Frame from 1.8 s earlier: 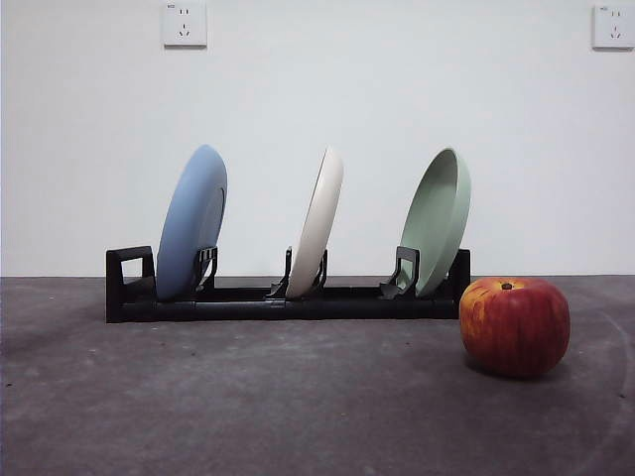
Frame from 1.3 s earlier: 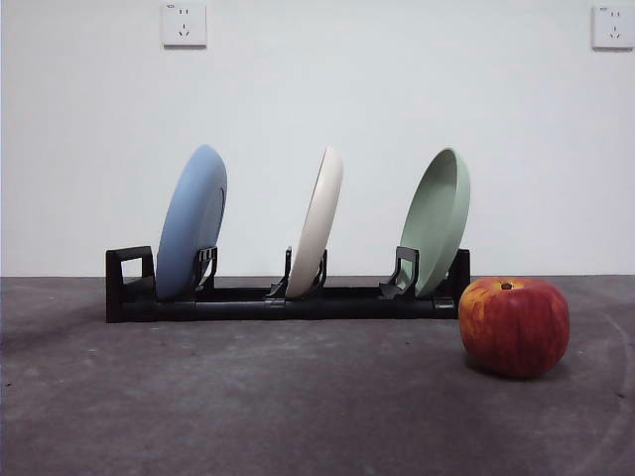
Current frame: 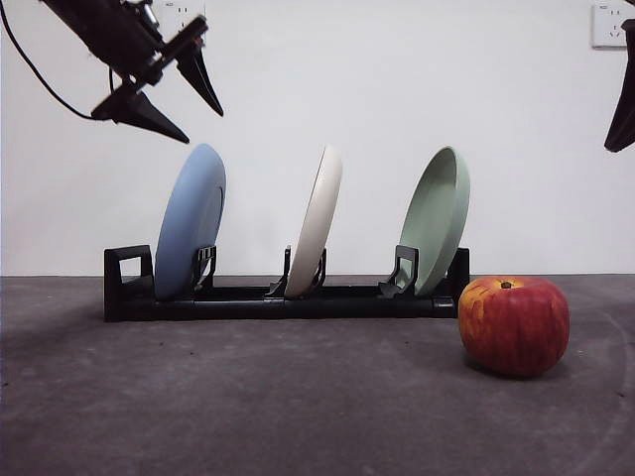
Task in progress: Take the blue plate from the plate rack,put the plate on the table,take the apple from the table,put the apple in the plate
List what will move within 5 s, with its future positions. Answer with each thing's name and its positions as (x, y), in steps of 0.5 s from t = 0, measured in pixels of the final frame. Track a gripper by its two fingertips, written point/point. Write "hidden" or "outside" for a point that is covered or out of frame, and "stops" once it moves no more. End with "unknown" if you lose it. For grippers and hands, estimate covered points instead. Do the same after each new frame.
blue plate: (192, 222) (193, 222) (198, 176) (196, 81) (222, 120) (279, 267) (267, 337) (266, 377) stops
red apple: (514, 326) (514, 326) (514, 326) (514, 326) (514, 326) (514, 326) (514, 326) (514, 326) (514, 326) (517, 326) (484, 282)
left gripper: (189, 142)/(222, 116) (206, 160)/(234, 154) (219, 112)/(227, 110) (212, 32)/(221, 30) outside (334, 234)/(343, 243) (305, 327)/(319, 341) (325, 286)/(354, 292) outside outside outside
right gripper: (606, 148)/(615, 152) (614, 153)/(623, 158) (623, 157)/(630, 162) (632, 161)/(633, 166) outside outside outside (577, 162)/(633, 184) (522, 212)/(623, 243) (471, 295)/(600, 324) (427, 289)/(543, 303)

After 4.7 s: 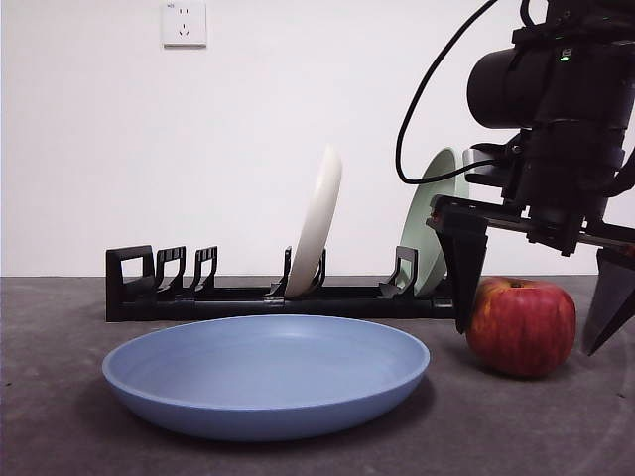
red apple: (520, 326) (452, 246) (321, 279) (294, 327) (281, 338) (276, 338) stops
right gripper: (461, 333)/(588, 354) (395, 253)/(502, 260) (258, 287)/(377, 297) (229, 337)/(350, 350) (217, 289)/(338, 305) (292, 110)/(408, 125) outside outside outside outside outside

